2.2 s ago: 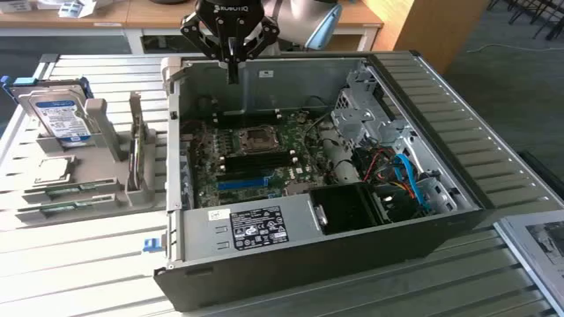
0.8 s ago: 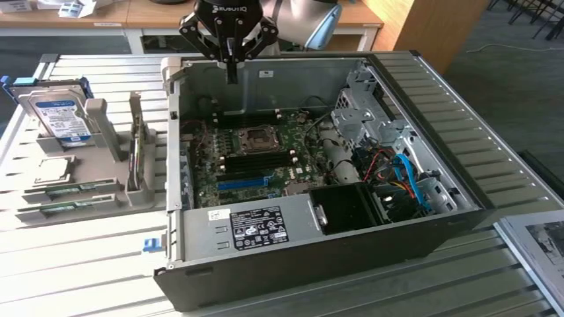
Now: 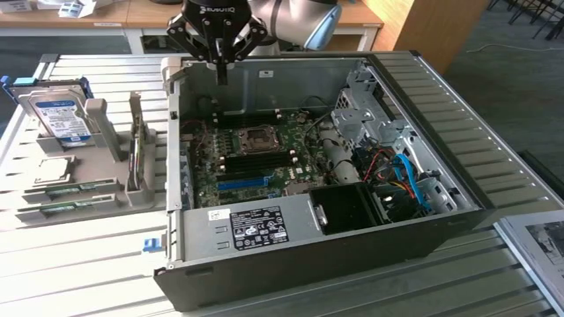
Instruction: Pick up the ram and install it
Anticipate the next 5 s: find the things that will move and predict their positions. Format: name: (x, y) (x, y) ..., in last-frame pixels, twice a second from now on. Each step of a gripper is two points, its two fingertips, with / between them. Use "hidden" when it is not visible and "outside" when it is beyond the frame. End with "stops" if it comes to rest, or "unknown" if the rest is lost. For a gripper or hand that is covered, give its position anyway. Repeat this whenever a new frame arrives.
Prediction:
black two-finger gripper: (219, 85)/(225, 85) (212, 86)/(217, 86) (204, 87)/(209, 87) (195, 87)/(200, 87) (185, 88)/(190, 88) (174, 89)/(180, 89) (163, 89)/(169, 89) (153, 90)/(159, 90) (138, 90)/(145, 90) (124, 91)/(130, 91) (109, 92)/(115, 92)

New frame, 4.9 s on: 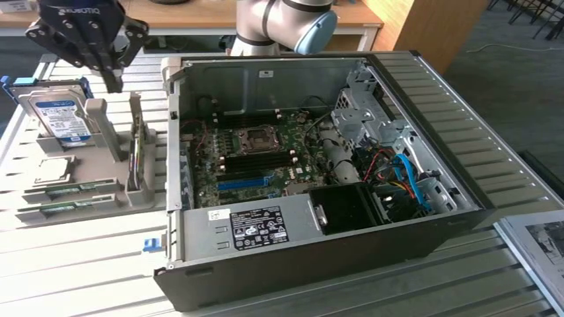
black two-finger gripper: (112, 92)/(118, 92) (98, 93)/(104, 92) (84, 94)/(90, 94) (70, 95)/(76, 95) (56, 95)/(62, 95) (41, 96)/(48, 96) (34, 96)/(41, 96) (29, 97)/(36, 96) (27, 97)/(34, 96) stops

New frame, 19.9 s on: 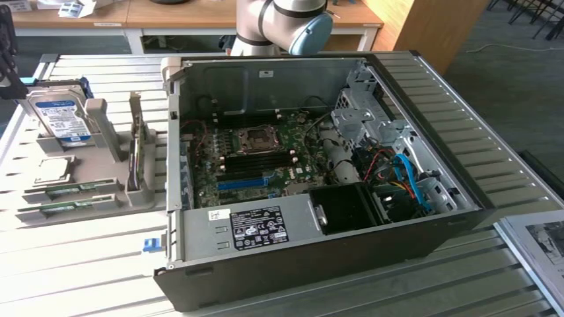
black two-finger gripper: (19, 98)/(22, 93) (20, 98)/(23, 94) (20, 99)/(23, 94) (20, 99)/(23, 94) (20, 100)/(24, 94) (18, 102)/(25, 92) (18, 103)/(25, 92) (17, 105)/(24, 93) (16, 107)/(23, 95) stops

